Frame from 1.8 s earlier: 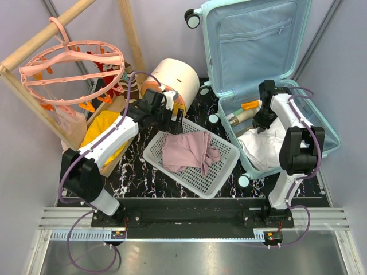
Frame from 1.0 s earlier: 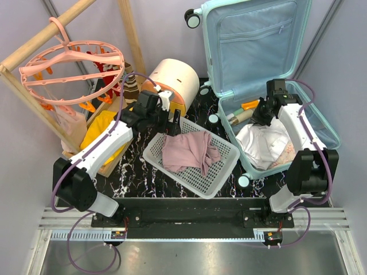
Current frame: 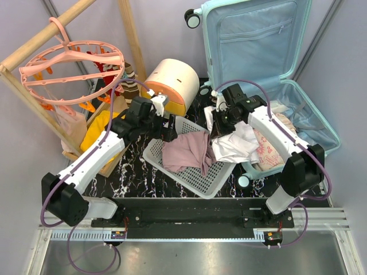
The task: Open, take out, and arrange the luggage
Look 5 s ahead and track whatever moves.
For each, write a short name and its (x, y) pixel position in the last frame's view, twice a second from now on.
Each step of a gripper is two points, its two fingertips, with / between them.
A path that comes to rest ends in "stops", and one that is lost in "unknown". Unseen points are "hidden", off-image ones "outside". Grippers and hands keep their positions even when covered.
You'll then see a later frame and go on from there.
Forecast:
white folded garment: (233, 139) (218, 147) (203, 156) (199, 160) (196, 159) stops
robot's left gripper: (160, 130)/(177, 136) (158, 132)/(175, 138) (154, 137)/(172, 142) (153, 136)/(171, 142) (156, 132)/(173, 137) (162, 117)/(180, 122) (157, 131)/(175, 137) (151, 129)/(170, 135) (150, 131)/(169, 136) (149, 132)/(168, 137) (149, 133)/(167, 138)
robot's right gripper: (212, 138)/(212, 138) (191, 153)/(191, 153) (184, 163)/(184, 163) (183, 170)/(183, 170) (179, 169)/(187, 160) (219, 114)/(234, 116) (243, 121)/(257, 130) (244, 138)/(256, 147) (242, 140)/(255, 149) (241, 138)/(253, 148) (242, 141)/(253, 150)

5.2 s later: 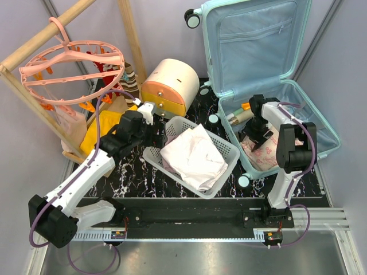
pink floral cloth: (272, 143) (272, 144) (269, 144) (261, 136) (249, 124) (239, 124) (230, 130) (220, 143) (221, 144) (221, 144) (217, 145)
robot's left gripper: (149, 134)/(167, 139) (148, 134)/(167, 139) (147, 134)/(166, 138) (147, 134)/(166, 138) (147, 134)/(166, 138) (147, 134)/(166, 138) (158, 134)/(175, 137) (174, 131)/(188, 129) (188, 137)/(196, 130) (200, 134)/(205, 129) (205, 135)/(205, 135)
robot's right gripper: (241, 143)/(253, 151) (249, 149)/(249, 149) (251, 141)/(251, 141) (246, 136)/(246, 136) (234, 123)/(234, 123) (220, 126)/(220, 126) (204, 139)/(204, 139) (196, 154)/(196, 154) (197, 155)/(197, 155) (197, 155)/(197, 155) (196, 151)/(205, 151)

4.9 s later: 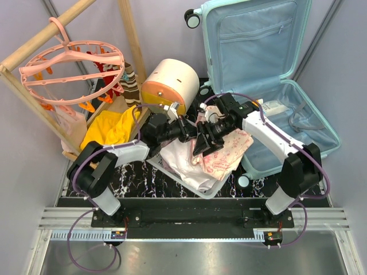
pink floral cloth: (221, 146) (206, 141) (191, 145) (191, 154) (193, 158) (192, 158) (191, 158) (192, 159) (192, 160) stops
robot's left gripper: (205, 133)/(205, 133) (194, 135)/(194, 135) (177, 148)/(177, 148) (176, 158)/(177, 158) (182, 166)/(190, 152) (165, 154)/(175, 141) (131, 154)/(146, 145) (145, 146)/(163, 142) (145, 139)/(163, 138) (158, 135)/(162, 135) (151, 146)/(153, 146)
robot's right gripper: (194, 154)/(203, 155) (198, 134)/(210, 131) (199, 126)/(212, 124) (195, 142)/(205, 140) (190, 149)/(200, 148) (185, 139)/(196, 137) (184, 148)/(190, 145) (194, 180)/(199, 177) (195, 175)/(206, 168) (203, 148)/(217, 143) (209, 129)/(223, 123)

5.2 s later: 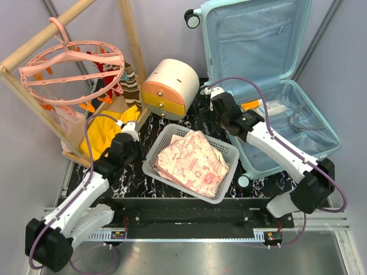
robot's left gripper: (147, 150)/(147, 150) (141, 149)/(155, 147) (159, 133)/(167, 134) (158, 140)/(160, 140) (148, 148)/(157, 148) (143, 123)/(162, 124) (144, 116)/(163, 117) (146, 111)/(164, 111) (156, 92)/(171, 93) (161, 89)/(170, 90) (162, 93)/(164, 93)
robot's right gripper: (206, 127)/(220, 122) (198, 117)/(212, 112) (199, 114)/(213, 111) (196, 115)/(209, 111) (193, 111)/(206, 106) (180, 107)/(194, 101) (183, 104)/(196, 98) (186, 103)/(199, 98) (201, 91)/(216, 88) (209, 94)/(223, 93) (225, 91)/(239, 95)

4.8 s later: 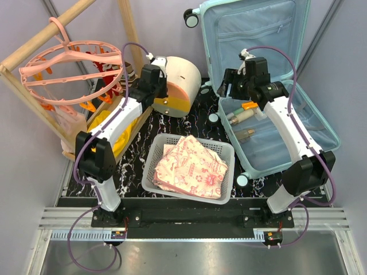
beige cosmetic bottle: (241, 117) (241, 117) (241, 117) (241, 117) (242, 116) (242, 116) (245, 115) (246, 116) (244, 107) (240, 105) (236, 105)
robot's left gripper: (165, 90)/(166, 90) (160, 99)/(162, 100) (157, 102)/(167, 103) (147, 102)/(165, 104) (145, 107)/(164, 109) (146, 107)/(165, 110) (147, 107)/(166, 111) (175, 95)/(192, 101) (221, 109)/(233, 109) (227, 113)/(237, 109) (231, 116)/(241, 111)
robot's right gripper: (218, 92)/(232, 94) (226, 91)/(240, 95) (231, 90)/(245, 96) (241, 106)/(250, 117) (238, 113)/(243, 123) (238, 115)/(242, 121) (241, 113)/(245, 120) (244, 110)/(250, 116) (241, 103)/(246, 109) (237, 102)/(241, 108) (233, 102)/(238, 107)

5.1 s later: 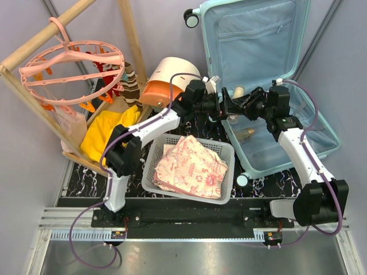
beige cosmetic bottle: (236, 105) (236, 102) (229, 103) (189, 71) (170, 74) (166, 74) (164, 75) (162, 81) (160, 82) hidden hidden
pink round peg hanger: (72, 71) (72, 71) (72, 71) (72, 71) (72, 71) (70, 70) (67, 69) (66, 67) (66, 66) (66, 68) (71, 70)
robot's left gripper: (232, 117)/(242, 113) (237, 116)/(241, 113) (228, 116)/(234, 114) (193, 87)/(200, 82) (178, 87)/(183, 81) (175, 84)/(179, 77) (177, 85)/(180, 77) (175, 89)/(178, 82) (173, 90)/(178, 77) (173, 87)/(178, 74) (176, 78)/(182, 66)
robot's right gripper: (233, 102)/(237, 107) (233, 100)/(237, 105) (250, 88)/(261, 98) (255, 80)/(267, 91) (250, 82)/(261, 93) (248, 83)/(258, 95) (248, 83)/(258, 94) (247, 83)/(257, 95) stops

